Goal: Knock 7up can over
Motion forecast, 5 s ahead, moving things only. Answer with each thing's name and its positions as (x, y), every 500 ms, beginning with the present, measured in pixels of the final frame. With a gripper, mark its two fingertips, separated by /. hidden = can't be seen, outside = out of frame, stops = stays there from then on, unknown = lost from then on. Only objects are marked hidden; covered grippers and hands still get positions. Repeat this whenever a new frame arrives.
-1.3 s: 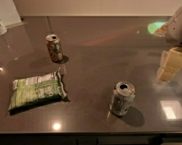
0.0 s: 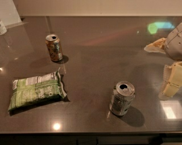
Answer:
silver and green 7up can: (122, 99) (122, 99) (122, 99) (121, 98) (121, 97) (123, 90) (124, 80) (128, 76) (132, 73) (136, 71) (137, 71)
robot gripper with yellow fingers: (145, 49)/(161, 98) (132, 60)/(150, 112) (119, 71)/(138, 125) (114, 77)/(127, 117) (109, 82)/(116, 108) (110, 77)/(115, 98) (110, 70)/(113, 88) (112, 69)/(116, 86) (116, 68)/(121, 84) (120, 67)/(126, 82) (121, 67)/(129, 83)

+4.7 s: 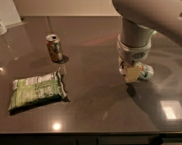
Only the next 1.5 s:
silver and green 7up can: (136, 71) (137, 72) (137, 75) (136, 76)
robot gripper with yellow fingers: (121, 67)/(127, 82) (121, 69)/(129, 84) (121, 72)/(130, 87) (120, 74)/(130, 90)

